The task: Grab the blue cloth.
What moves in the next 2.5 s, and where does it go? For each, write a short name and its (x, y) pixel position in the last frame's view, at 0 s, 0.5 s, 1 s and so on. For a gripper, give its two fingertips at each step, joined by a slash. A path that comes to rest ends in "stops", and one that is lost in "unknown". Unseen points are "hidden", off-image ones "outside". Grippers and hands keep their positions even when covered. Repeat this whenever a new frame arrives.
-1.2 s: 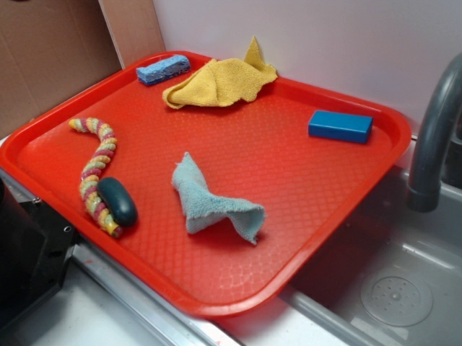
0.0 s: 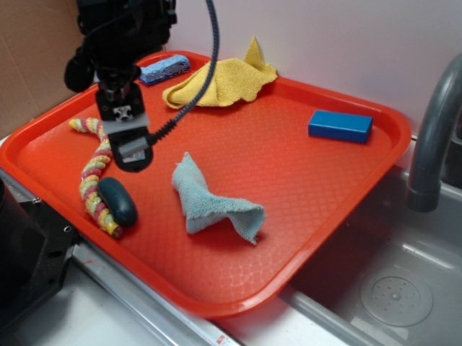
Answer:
light blue cloth: (214, 203) (214, 203) (218, 207) (184, 176) (110, 92) (48, 19)
robot's right gripper: (132, 118)/(141, 160) (170, 144)/(164, 191) (223, 210)/(201, 256) (199, 193)/(192, 214) (79, 71)/(85, 81) (53, 12)/(66, 18)

